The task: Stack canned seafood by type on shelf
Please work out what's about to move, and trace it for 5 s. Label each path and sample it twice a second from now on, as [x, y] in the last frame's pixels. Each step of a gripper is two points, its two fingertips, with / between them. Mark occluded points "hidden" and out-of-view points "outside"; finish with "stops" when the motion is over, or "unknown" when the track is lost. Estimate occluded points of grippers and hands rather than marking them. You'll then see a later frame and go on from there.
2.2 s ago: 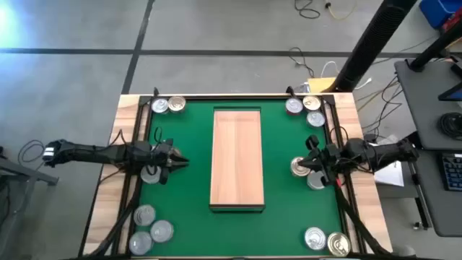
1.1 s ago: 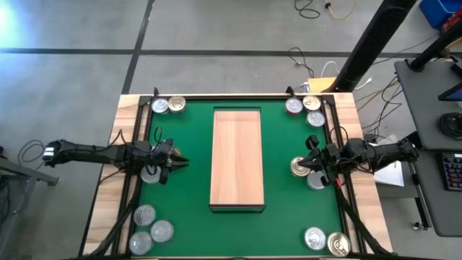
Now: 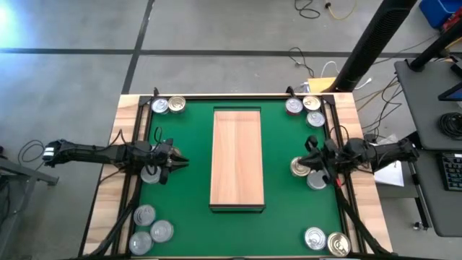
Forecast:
gold pull-tab can: [300, 167] [300, 167] [300, 167] [299, 168] [300, 180] [303, 213] [293, 223] [286, 229] stops
robot's left gripper: [189, 161]/[188, 165] [189, 162]/[188, 165] [189, 162]/[189, 165] [189, 162]/[189, 165] [190, 159]/[189, 162] [189, 155]/[188, 158] [183, 162]/[182, 165] [180, 186]/[179, 190] [189, 220]/[189, 225] [202, 232]/[203, 240] [229, 249]/[229, 259]
robot's right gripper: [294, 163]/[294, 163] [292, 158]/[292, 158] [294, 172]/[294, 172] [298, 166]/[298, 166] [303, 189]/[303, 189] [308, 204]/[308, 204] [296, 224]/[296, 223] [287, 232]/[287, 232] [292, 232]/[291, 222] [299, 230]/[297, 215] [297, 239]/[295, 225]

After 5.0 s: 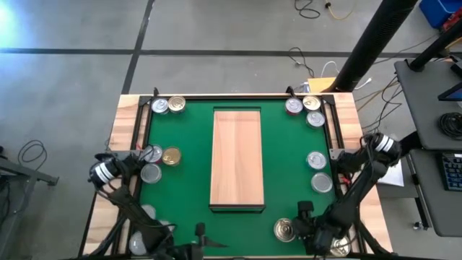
gold pull-tab can: [285, 230] [274, 237] [269, 238] [266, 240] [263, 242] [258, 240] [255, 239] [256, 242] [256, 245] [256, 248] [249, 232]
robot's left gripper: [229, 249]/[229, 259] [243, 248]/[243, 259] [241, 242]/[242, 252] [241, 242]/[242, 253] [244, 238]/[245, 248] [246, 234]/[247, 244] [246, 236]/[246, 246] [247, 238]/[248, 248] [248, 238]/[248, 248] [246, 238]/[246, 249] [227, 240]/[226, 251]
robot's right gripper: [297, 239]/[295, 225] [287, 257]/[284, 240] [280, 253]/[279, 236] [273, 253]/[273, 233] [268, 254]/[269, 234] [261, 251]/[263, 231] [258, 252]/[260, 232] [253, 252]/[255, 230] [251, 250]/[253, 229] [252, 253]/[254, 233] outside/[258, 243]

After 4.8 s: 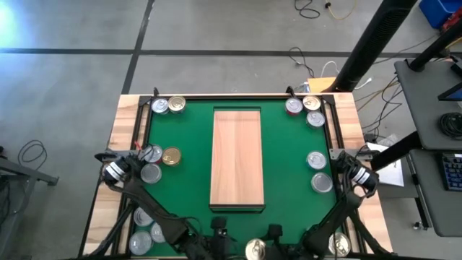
gold pull-tab can: [256, 250] [240, 205] [225, 161] [220, 123] [221, 118] [222, 118] [227, 120] stops
robot's left gripper: [236, 244]/[235, 255] [215, 197]/[216, 208] [196, 164]/[198, 174] [204, 135]/[205, 145] [218, 123]/[218, 132] [221, 107]/[223, 115] [225, 112]/[226, 119] [224, 111]/[226, 119] [225, 111]/[226, 119] [231, 115]/[231, 123] [229, 113]/[230, 121]
robot's right gripper: outside/[257, 243] [250, 242]/[249, 219] [226, 171]/[229, 150] [220, 136]/[223, 119] [222, 128]/[226, 112] [222, 129]/[227, 113] [226, 130]/[231, 115] [229, 133]/[233, 117] stops

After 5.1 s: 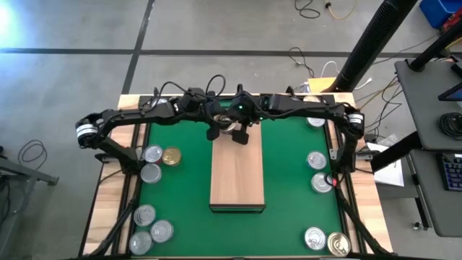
gold pull-tab can: hidden hidden hidden hidden hidden [177, 105] [177, 105] [182, 106] [196, 108] [209, 110] hidden
robot's left gripper: [229, 113]/[230, 121] [229, 107]/[230, 115] [226, 121]/[226, 130] [204, 150]/[202, 160] [173, 126]/[178, 134] [171, 110]/[176, 114] [171, 100]/[171, 100] [178, 102]/[178, 102] [207, 103]/[207, 103] [191, 99]/[191, 99] [188, 110]/[188, 110]
robot's right gripper: [230, 134]/[233, 116] [236, 128]/[240, 109] [271, 136]/[278, 118] [291, 157]/[303, 143] [278, 169]/[286, 153] [281, 180]/[288, 163] [279, 170]/[287, 153] [282, 155]/[290, 139] [279, 144]/[288, 128] stops

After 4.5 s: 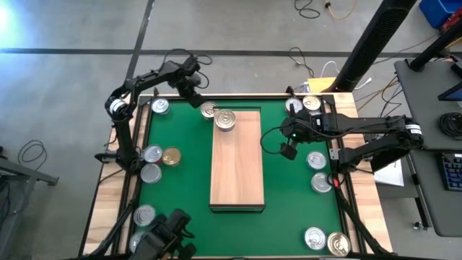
robot's left gripper: [191, 99]/[191, 99] [188, 110]/[188, 110] [212, 109]/[212, 109] [218, 108]/[218, 108] [207, 93]/[207, 93] [197, 86]/[197, 86] [191, 73]/[191, 73] [180, 80]/[180, 80] [176, 97]/[176, 97] [179, 94]/[179, 94] [181, 97]/[181, 97]
robot's right gripper: [280, 143]/[288, 127] [280, 143]/[288, 127] [282, 144]/[290, 127] [282, 145]/[289, 128] [272, 121]/[277, 115] [262, 104]/[262, 104] [252, 94]/[252, 94] [239, 84]/[239, 84] [227, 96]/[227, 96] [228, 108]/[228, 109] [233, 116]/[233, 116]

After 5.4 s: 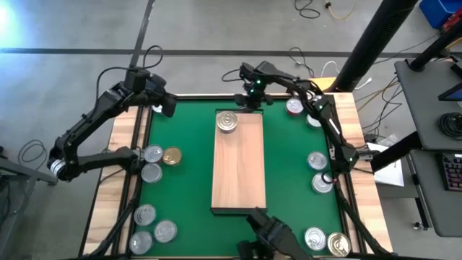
gold pull-tab can: hidden [271, 110] [277, 117] [282, 125] [288, 133] [292, 139] [291, 142] [286, 154] [285, 154] [280, 153] [276, 153]
robot's left gripper: [178, 97]/[178, 97] [170, 97]/[170, 97] [175, 96]/[176, 97] [194, 93]/[196, 96] [207, 95]/[209, 98] [211, 102]/[211, 108] [194, 127]/[192, 133] [189, 135]/[186, 142] [181, 143]/[180, 149] [182, 138]/[183, 145] [184, 136]/[185, 143]
robot's right gripper: [250, 113]/[250, 113] [281, 110]/[281, 110] [275, 106]/[275, 106] [275, 110]/[275, 110] [293, 135]/[293, 135] [298, 131]/[298, 131] [298, 140]/[298, 140] [290, 148]/[290, 148] [299, 155]/[299, 155] [283, 152]/[283, 152] [284, 153]/[284, 153]

